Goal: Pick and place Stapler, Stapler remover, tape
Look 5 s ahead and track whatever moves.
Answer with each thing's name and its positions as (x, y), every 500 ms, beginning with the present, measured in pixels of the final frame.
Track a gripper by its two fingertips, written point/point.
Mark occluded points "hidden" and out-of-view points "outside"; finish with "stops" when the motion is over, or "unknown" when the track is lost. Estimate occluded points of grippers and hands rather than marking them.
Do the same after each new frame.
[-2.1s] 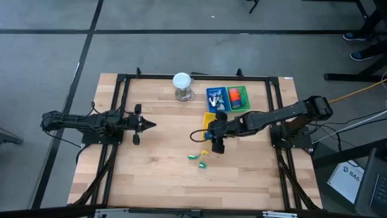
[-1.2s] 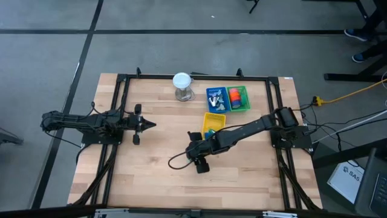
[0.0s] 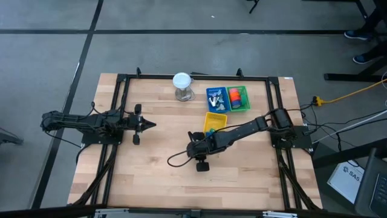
robot's right gripper: (193, 156)/(193, 154) (198, 141)/(198, 139) (204, 129)/(205, 127) (213, 123)/(214, 121) (213, 127)/(214, 125) (214, 125)/(215, 123) (213, 128)/(216, 122) (206, 123)/(208, 117) (194, 129)/(194, 122) (189, 145)/(188, 138) (194, 171)/(191, 164)

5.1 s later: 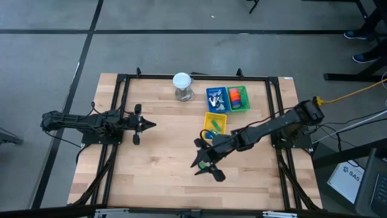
robot's right gripper: (194, 174)/(191, 167) (194, 169)/(192, 162) (200, 166)/(199, 159) (204, 158)/(205, 151) (205, 155)/(207, 149) (208, 154)/(210, 148) (206, 155)/(208, 149) (204, 157)/(205, 151) (200, 155)/(199, 148) (196, 151)/(198, 145) (196, 153)/(198, 147)

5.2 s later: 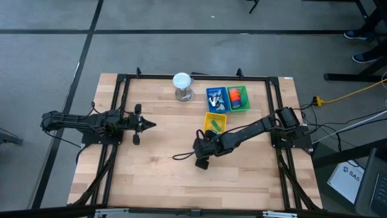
robot's right gripper: (198, 152)/(199, 148) (199, 150)/(199, 150) (194, 154)/(194, 154) (193, 150)/(193, 150) (206, 137)/(206, 137) (212, 132)/(212, 132) (212, 133)/(213, 132) (208, 136)/(210, 130) (202, 152)/(203, 145) (200, 168)/(200, 160) (201, 170)/(202, 162)

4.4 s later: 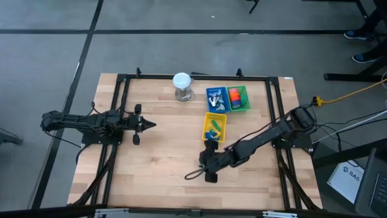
green staple remover: (202, 165) hidden (202, 165) hidden hidden (200, 151) (210, 131) (215, 126) (214, 125) (212, 126) (210, 126)
robot's right gripper: (199, 165)/(199, 158) (200, 169)/(201, 162) (203, 169)/(204, 159) (201, 167)/(202, 158) (199, 164)/(200, 161) (198, 156)/(199, 153) (206, 136)/(207, 133) (214, 127)/(215, 124) (213, 127)/(215, 120) (210, 127)/(213, 118) (221, 126)/(224, 117)

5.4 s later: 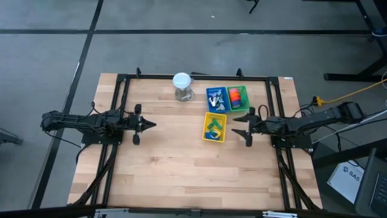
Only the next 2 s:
robot's right gripper: (231, 129)/(233, 120) (238, 129)/(239, 119) (243, 125)/(244, 115) stops

